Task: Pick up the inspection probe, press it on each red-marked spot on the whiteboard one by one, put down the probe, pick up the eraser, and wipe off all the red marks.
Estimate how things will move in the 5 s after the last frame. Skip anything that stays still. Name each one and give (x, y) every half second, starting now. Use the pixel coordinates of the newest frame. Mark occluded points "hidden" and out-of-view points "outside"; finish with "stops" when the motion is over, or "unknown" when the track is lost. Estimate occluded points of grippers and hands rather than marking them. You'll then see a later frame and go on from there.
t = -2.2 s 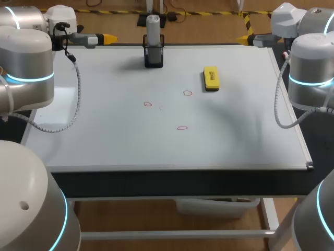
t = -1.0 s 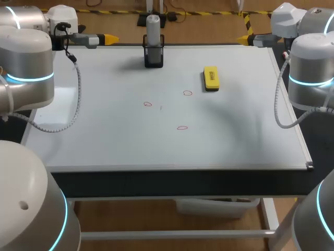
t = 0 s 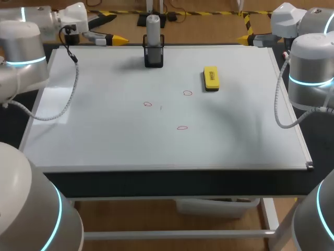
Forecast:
grey inspection probe: (153, 40) (153, 40) (153, 40) (153, 40) (153, 40) (153, 39) (153, 37) (153, 31) (153, 22) (147, 15) (137, 9)
robot's left gripper: (121, 27) (135, 23) (147, 24) (154, 25) (159, 27) (160, 27) (160, 26) (160, 20) (160, 9) outside outside

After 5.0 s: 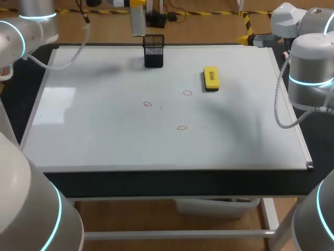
grey inspection probe: (137, 9) (115, 16) (103, 29) (95, 36) (93, 37) (93, 38) stops
robot's left gripper: outside (121, 2) (106, 16) (99, 24) stops
robot's right gripper: (253, 28) (253, 28) (253, 28) (253, 28) (253, 28) (250, 33) (243, 34) (232, 38) (227, 41) (226, 41) (220, 46)

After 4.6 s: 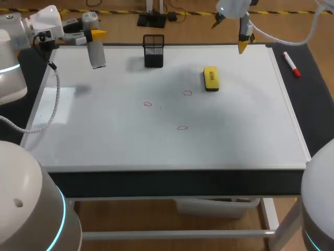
yellow whiteboard eraser: (211, 78) (211, 78) (211, 78) (211, 78) (211, 78) (211, 78) (212, 78) (224, 77) (238, 74) (253, 72) (256, 73)
robot's right gripper: (226, 40) (218, 48) (213, 56) (215, 66) (213, 73) (213, 76) (212, 78) (215, 71) (236, 67) (254, 71) (262, 73)

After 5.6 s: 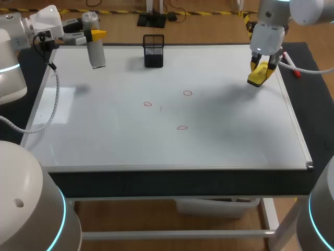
grey inspection probe: (94, 40) (110, 45) (127, 63) (136, 71) (144, 79) (146, 81) (146, 82) (146, 82) (144, 78) (128, 69) (110, 61)
robot's left gripper: (98, 26) (114, 31) (133, 49) (145, 64) (150, 67) (152, 69) (152, 71) (152, 71) (151, 67) (139, 54) (112, 48)

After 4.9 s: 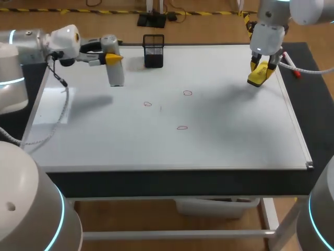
grey inspection probe: (113, 61) (98, 61) (82, 61) (67, 62) stops
yellow whiteboard eraser: (260, 74) (260, 74) (260, 74) (260, 74) (231, 78) (202, 83) (169, 91) (155, 96) (147, 99) (138, 102) (141, 104)
robot's left gripper: (118, 48) (87, 45) (74, 47) (70, 47) stops
robot's right gripper: (262, 73) (262, 73) (262, 73) (262, 73) (242, 75) (205, 81) (169, 91) (143, 95) (134, 98) (136, 101) (141, 103)

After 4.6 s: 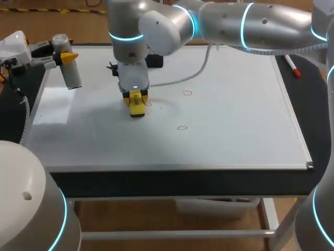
grey inspection probe: (67, 62) (67, 62) (67, 62) (67, 62) (67, 62) (67, 62) (67, 62) (67, 62) (67, 62) (90, 65) (112, 68)
yellow whiteboard eraser: (137, 103) (142, 104) (151, 103) (159, 102) (175, 86) (210, 77) (240, 78) (255, 82) stops
robot's left gripper: (70, 47) (70, 47) (70, 47) (70, 47) (70, 47) (70, 47) (70, 47) (70, 47) (70, 47) (85, 53) (112, 55)
robot's right gripper: (137, 102) (142, 103) (152, 103) (160, 101) (177, 86) (212, 77) (242, 78) (256, 81) stops

